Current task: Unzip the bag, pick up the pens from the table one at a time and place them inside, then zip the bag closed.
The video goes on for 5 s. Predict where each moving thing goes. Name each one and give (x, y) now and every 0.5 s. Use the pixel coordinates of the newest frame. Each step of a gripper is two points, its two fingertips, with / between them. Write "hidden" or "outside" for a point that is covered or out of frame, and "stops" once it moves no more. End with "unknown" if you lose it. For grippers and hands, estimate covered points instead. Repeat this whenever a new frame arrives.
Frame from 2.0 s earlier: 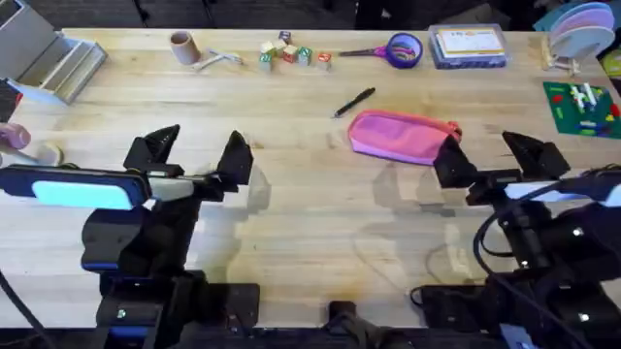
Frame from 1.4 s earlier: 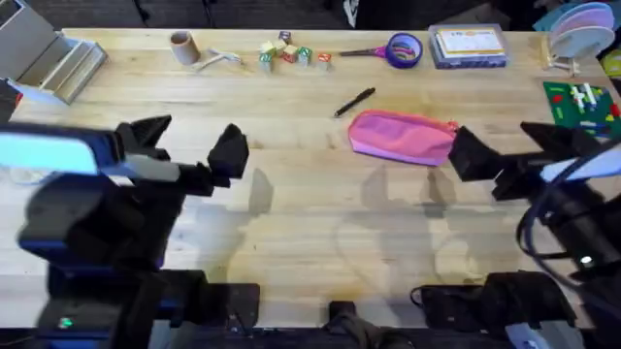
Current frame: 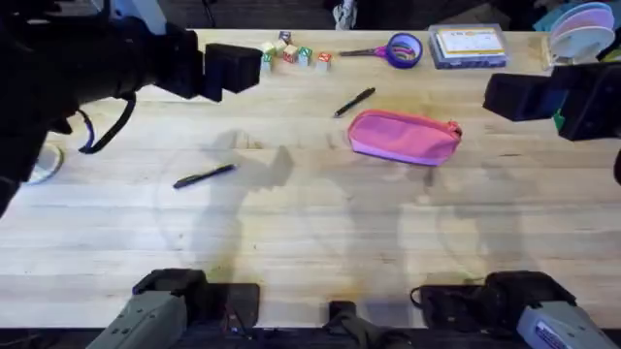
robot's left gripper: (193, 31)/(251, 52) (249, 21)/(286, 79) (279, 34)/(300, 95) (280, 34)/(300, 96) (311, 54)/(319, 109) (348, 74)/(350, 123) (370, 98)/(372, 139) (375, 112)/(375, 132) (375, 118)/(375, 118) stops
robot's right gripper: (495, 81)/(563, 78) (495, 81)/(563, 78) (495, 81)/(563, 78) (495, 81)/(562, 78) (494, 81)/(563, 77) (494, 82)/(562, 78) (493, 87)/(560, 83) (492, 88)/(560, 84) (492, 91)/(559, 88) (475, 97)/(530, 112) (460, 106)/(510, 121)

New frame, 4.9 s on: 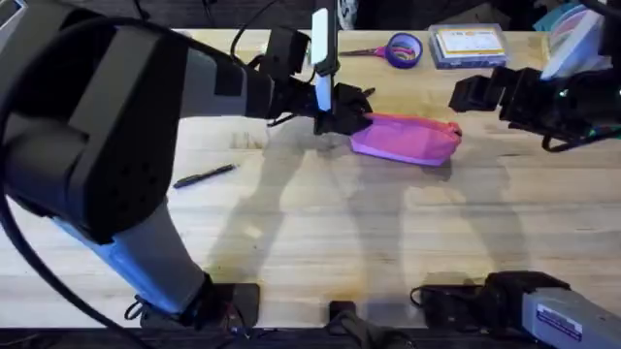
robot's right gripper: (461, 105)/(512, 121) (454, 104)/(503, 119) (447, 100)/(494, 115) (437, 108)/(481, 121) (426, 116)/(469, 125) (427, 119)/(460, 121) (438, 120)/(446, 121) (442, 120)/(442, 120) (454, 104)/(454, 104) (437, 106)/(437, 106) (399, 97)/(399, 97)

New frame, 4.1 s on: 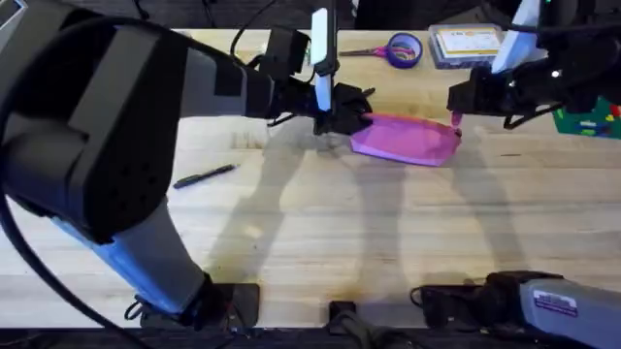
robot's right gripper: (454, 105)/(454, 105) (431, 106)/(431, 106) (391, 97)/(391, 97) (357, 97)/(357, 97) (375, 84)/(377, 84) (414, 78)/(469, 85) (437, 104)/(490, 124) (413, 119)/(464, 136) (398, 122)/(446, 136) (385, 125)/(430, 136) (396, 126)/(414, 131)

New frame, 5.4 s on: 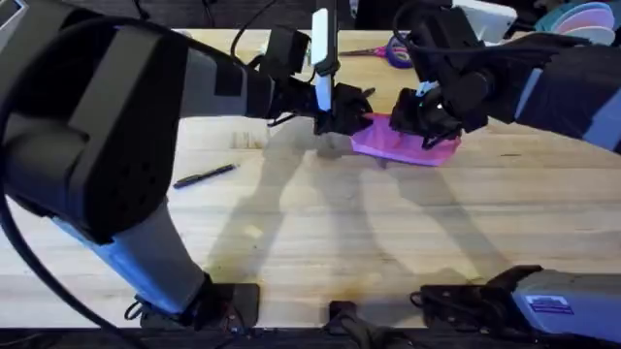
robot's left gripper: (376, 118)/(376, 119) (376, 119)/(376, 119) (374, 117)/(374, 118) (374, 118)/(374, 118) (375, 118)/(375, 118) (376, 98)/(376, 139) (349, 68)/(357, 110) (336, 82)/(349, 121) stops
robot's right gripper: (406, 126)/(406, 126) (397, 116)/(398, 116) (371, 106)/(371, 106) (347, 103)/(376, 105) (374, 116)/(424, 106) (398, 104)/(452, 96) (416, 97)/(473, 77) (421, 100)/(464, 69) (425, 112)/(448, 61) (436, 97)/(436, 96) (412, 115)/(412, 115)

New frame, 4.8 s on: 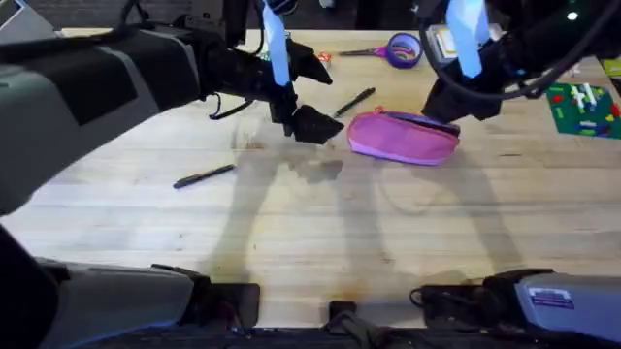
robot's left gripper: (333, 82)/(346, 121) (333, 82)/(346, 122) (333, 82)/(346, 122) (333, 82)/(346, 122) (333, 82)/(346, 122) (333, 82)/(346, 122) (333, 81)/(346, 121) (314, 76)/(331, 119) (256, 95)/(283, 137) (211, 125)/(240, 168) (197, 155)/(225, 198)
robot's right gripper: (421, 109)/(421, 109) (405, 121)/(406, 121) (403, 110)/(403, 110) (404, 113)/(404, 113) (396, 129)/(397, 128) (392, 145)/(402, 113) (398, 134)/(413, 100) (432, 105)/(463, 51) (451, 101)/(495, 42) stops

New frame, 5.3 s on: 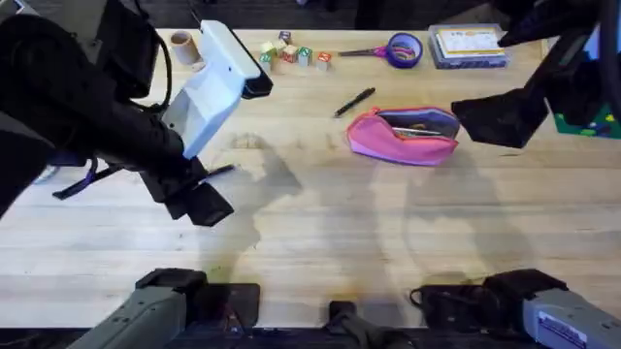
robot's left gripper: (194, 156)/(222, 199) (194, 155)/(222, 198) (182, 136)/(211, 180) (191, 145)/(212, 184) (204, 146)/(220, 181) (217, 149)/(230, 180) stops
robot's right gripper: (452, 100)/(497, 41) (452, 103)/(497, 45) (452, 104)/(496, 46) (452, 103)/(497, 45) (452, 103)/(497, 45) (452, 105)/(497, 47) (457, 111)/(502, 54) (466, 110)/(514, 53) stops

